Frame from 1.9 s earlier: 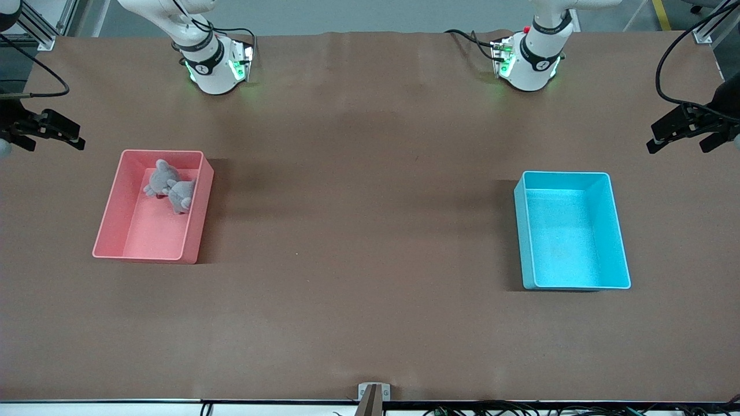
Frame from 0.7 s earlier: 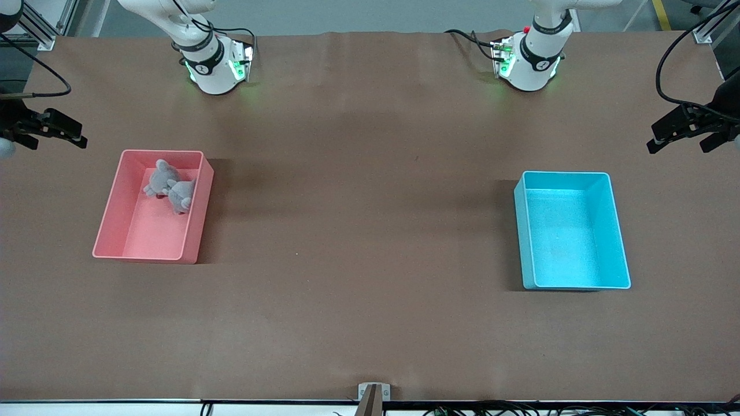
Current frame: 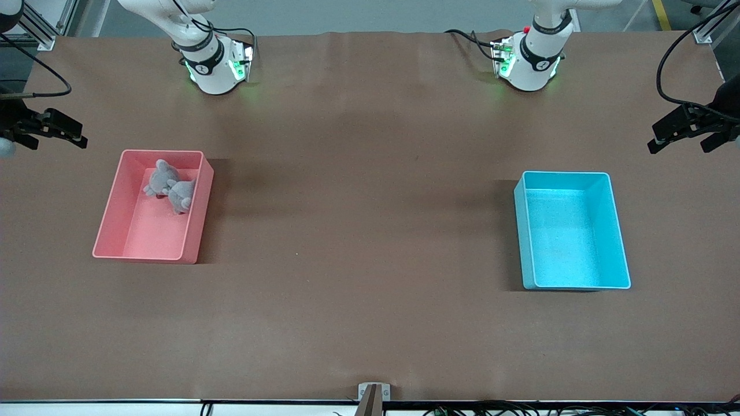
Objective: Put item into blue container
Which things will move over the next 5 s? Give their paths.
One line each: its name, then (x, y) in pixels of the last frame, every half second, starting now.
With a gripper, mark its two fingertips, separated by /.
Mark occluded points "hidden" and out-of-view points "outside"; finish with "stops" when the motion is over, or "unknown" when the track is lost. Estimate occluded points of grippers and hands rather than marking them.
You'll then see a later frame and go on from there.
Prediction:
robot's right gripper: (39, 145)/(84, 144) (39, 145)/(84, 144) (40, 145)/(85, 144) (40, 145)/(85, 144) (40, 145)/(85, 144) (40, 145)/(85, 144) (40, 145)/(85, 144) (40, 145)/(85, 144) (36, 146)/(81, 144) (55, 187)/(96, 188) (86, 202)/(119, 205)

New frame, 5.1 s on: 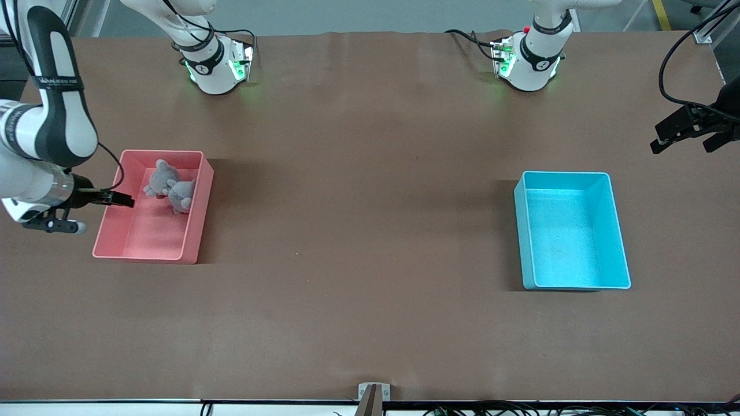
gray plush animal: (162, 179) (162, 179) (162, 179) (158, 177) (165, 178) (176, 181) (187, 183) (260, 195) (329, 212) (340, 217) (341, 217)
robot's left gripper: (655, 150)/(704, 148) (655, 150)/(704, 148) (655, 150)/(704, 148) (657, 150)/(706, 148) (657, 150)/(706, 148) (657, 150)/(706, 148) (657, 150)/(706, 148) (653, 156)/(701, 154) (599, 171)/(643, 170) (506, 199)/(545, 197) (458, 217)/(493, 212)
robot's right gripper: (101, 199)/(132, 203) (132, 186)/(160, 190) (141, 181)/(168, 185) (143, 177)/(169, 181) (154, 180)/(163, 181) (136, 180)/(142, 181) (160, 184)/(167, 187) (255, 199)/(260, 203) (325, 214)/(328, 217) (338, 218)/(341, 221) (333, 215)/(342, 227)

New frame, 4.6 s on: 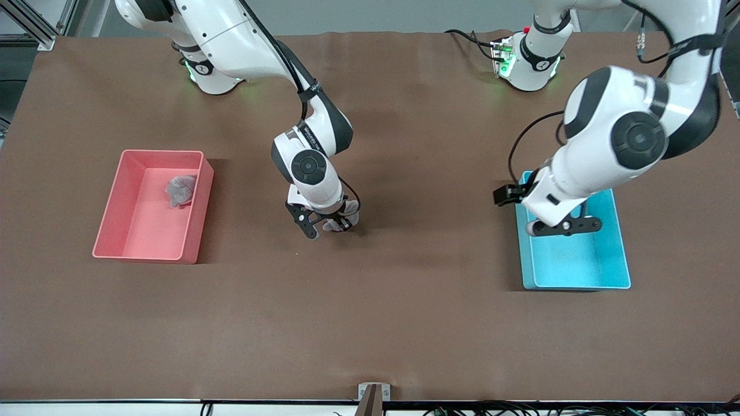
gray plush animal: (341, 217) (341, 217) (341, 217) (341, 217) (341, 217) (341, 217) (341, 217) (342, 219) (341, 226) (400, 225) (474, 221)
gray plush animal: (182, 191) (182, 191) (182, 191) (182, 191) (182, 191) (182, 191) (182, 191) (182, 191) (174, 190) (195, 189) (224, 188)
robot's left gripper: (499, 203)/(538, 200) (454, 218)/(490, 213) (420, 218)/(454, 213) (378, 210)/(410, 203) (344, 218)/(374, 211) (331, 219)/(360, 212) (332, 216)/(360, 210) (334, 217)/(355, 212) (337, 222)/(346, 220) (375, 220)/(385, 217) (479, 215)/(490, 212)
robot's right gripper: (338, 218)/(341, 221) (332, 215)/(342, 229) (292, 215)/(313, 239) (180, 212)/(209, 227) (142, 199)/(167, 214) (159, 187)/(182, 201) (164, 185)/(187, 199) (174, 187)/(190, 196) (173, 190)/(180, 194) (135, 182)/(144, 187) (172, 170)/(181, 176)

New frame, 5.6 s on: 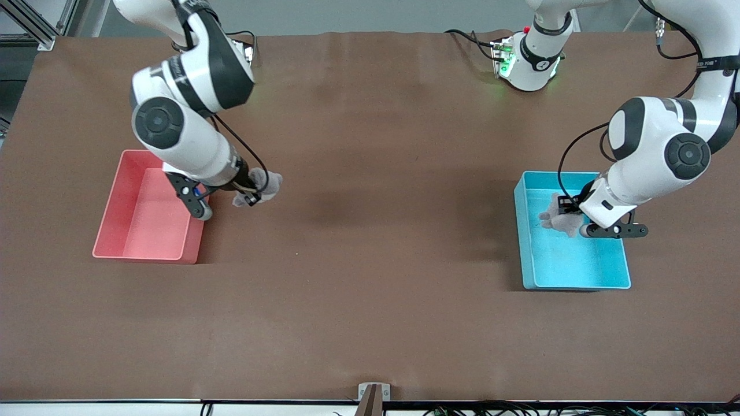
gray plush animal: (259, 187) (320, 216) (366, 234) (375, 235) stops
robot's left gripper: (561, 213)/(573, 213) (572, 211)/(583, 211) (564, 214)/(575, 215) (559, 214)/(576, 215) (557, 213)/(591, 216) (514, 197)/(551, 198) (426, 193)/(460, 189) (371, 213)/(404, 208) (359, 224)/(391, 222) (359, 235)/(390, 232) (358, 239)/(388, 237)
robot's right gripper: (251, 186)/(255, 192) (328, 213)/(331, 220) (365, 235)/(366, 242) (372, 230)/(373, 238) (361, 213)/(366, 243) (299, 199)/(323, 225) (165, 198)/(205, 209) (78, 208)/(121, 213) (59, 213)/(103, 216) (51, 219)/(95, 223) (53, 222)/(96, 226)

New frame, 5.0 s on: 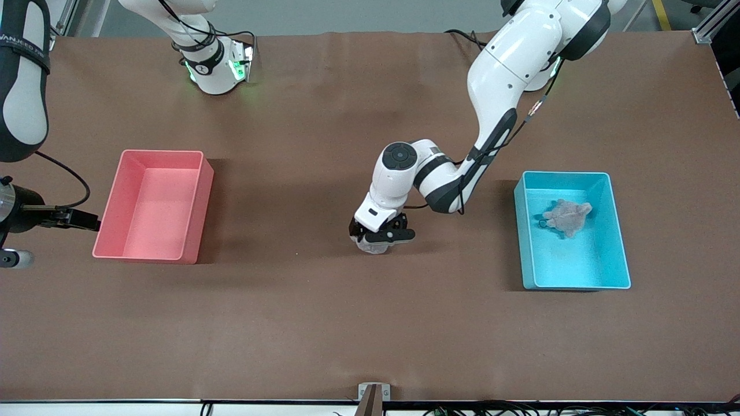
gray plush animal: (373, 237) (371, 241) (398, 242) (427, 242) (462, 240) (517, 232) (566, 235) (586, 247) (585, 252) stops
robot's left gripper: (358, 239)/(388, 237) (358, 242)/(379, 240) (363, 249)/(374, 247) (400, 259)/(411, 257) (453, 239)/(464, 235) (512, 229)/(524, 227) (565, 230)/(578, 231) (582, 244)/(595, 246) (580, 250)/(593, 252) (575, 251)/(599, 254) (588, 237)/(625, 241)
robot's right gripper: (53, 222)/(96, 226) (69, 224)/(112, 227) (63, 190)/(106, 193) (50, 171)/(95, 172) (41, 168)/(87, 167) (30, 157)/(78, 156) (37, 156)/(84, 155) (40, 154)/(86, 153) stops

